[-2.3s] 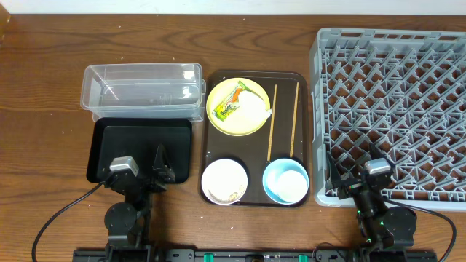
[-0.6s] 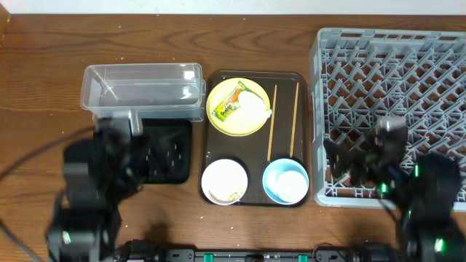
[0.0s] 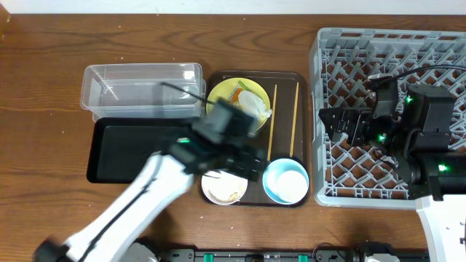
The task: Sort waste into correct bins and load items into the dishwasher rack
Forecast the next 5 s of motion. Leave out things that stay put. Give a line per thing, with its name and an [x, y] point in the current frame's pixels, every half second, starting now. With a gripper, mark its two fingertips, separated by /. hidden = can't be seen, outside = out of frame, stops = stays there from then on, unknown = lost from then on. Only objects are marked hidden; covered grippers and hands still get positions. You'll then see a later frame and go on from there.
white cup: [292, 186] [289, 186] [276, 168] [256, 140] [254, 125] [263, 121] [365, 135] [389, 160] [381, 162] stops
pale pink bowl: [224, 181] [224, 181] [224, 181] [224, 181] [224, 181] [224, 181] [224, 181] [224, 181] [224, 181] [224, 181] [220, 168]
rice leftovers: [225, 185] [225, 185] [225, 185] [225, 185] [225, 185] [225, 185] [225, 185] [225, 185] [225, 185] [225, 185] [220, 173]
robot's left gripper: [241, 159]/[266, 167] [269, 178]/[280, 183] [267, 165]/[268, 165] [228, 124]/[228, 124] [229, 129]/[229, 129] [223, 133]/[231, 129] [200, 142]/[218, 135] [198, 142]/[218, 136] [205, 151]/[228, 152] [237, 171]/[251, 173] [241, 171]/[241, 171]
robot's right gripper: [321, 112]/[354, 112] [320, 118]/[353, 119] [320, 119]/[353, 120] [273, 138]/[290, 112] [251, 145]/[254, 120] [272, 133]/[283, 118] [382, 149]/[404, 161] [373, 146]/[409, 168] [338, 114]/[368, 120] [330, 118]/[359, 121] [330, 119]/[360, 123]

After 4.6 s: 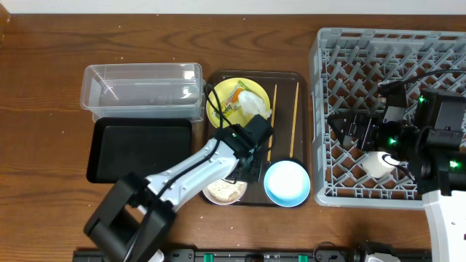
pale pink bowl: [224, 181] [219, 165] [190, 145] [172, 131] [169, 132] [175, 142] [206, 156] [224, 169] [226, 172] stops
rice leftovers: [225, 185] [218, 170] [181, 156] [160, 154] [160, 155] [160, 155] [161, 152] stops
robot's left gripper: [240, 173]/[248, 174] [239, 167]/[240, 167] [186, 127]/[186, 127] [163, 120]/[163, 120] [162, 122]/[162, 122] [168, 131]/[168, 131] [216, 151]/[216, 151] [224, 154]/[241, 156] [229, 95]/[254, 99] [245, 104]/[246, 104] [199, 72]/[201, 72]

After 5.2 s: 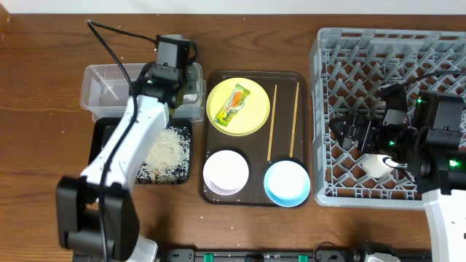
green and orange snack wrapper: [232, 105] hidden hidden hidden hidden [186, 94] stops
robot's left gripper: [165, 75]/[184, 74] [236, 88]/[256, 100] [229, 94]/[244, 104] [242, 111]/[242, 111] [192, 71]/[198, 73] [179, 78]/[205, 84] [173, 89]/[208, 101] [170, 90]/[208, 103] [138, 111]/[180, 121] [142, 138]/[181, 147] [144, 146]/[181, 154]

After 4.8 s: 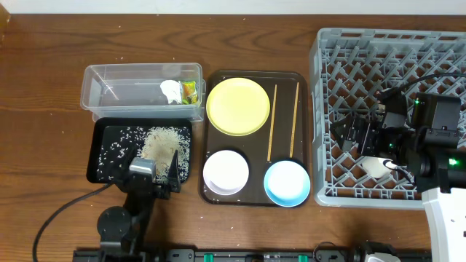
pale pink bowl: [226, 172] [226, 172] [226, 172] [226, 172] [226, 172] [251, 158] [354, 86] [452, 79] [436, 95] [420, 94] [414, 93]
robot's right gripper: [332, 127]/[365, 133] [332, 127]/[365, 133] [332, 127]/[365, 133] [269, 143]/[300, 134] [240, 159]/[256, 152] [251, 155]/[251, 155] [395, 93]/[395, 93] [458, 97]/[458, 97] [441, 98]/[441, 98] [339, 90]/[366, 83] [259, 112]/[276, 110]

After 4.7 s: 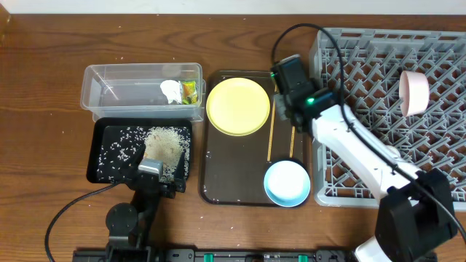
yellow plate: [238, 106] [248, 99] [258, 92] [313, 73] [434, 36] hidden [392, 28] [387, 42] [384, 51] [381, 58] [379, 64]
wooden chopstick: [272, 123] [278, 123] [284, 123] [287, 123] [285, 124] [285, 124] [285, 124] [285, 124] hidden hidden hidden
robot's right gripper: [281, 100]/[304, 92] [259, 125]/[271, 125] [265, 124]/[265, 124] [378, 63]/[378, 63] outside outside [443, 38]/[443, 38] [409, 47]/[409, 47] [346, 62]/[365, 56] [284, 144]/[298, 138] [288, 165]/[297, 158]

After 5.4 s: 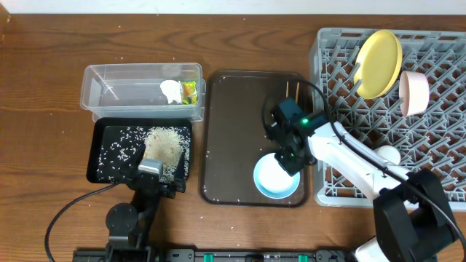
light blue bowl: [277, 175] [357, 81] hidden hidden hidden hidden [449, 112] [449, 111] hidden hidden hidden
robot's right gripper: [293, 163]/[293, 163] [370, 81]/[370, 81] outside outside [453, 90]/outside [448, 83]/outside outside outside outside outside outside

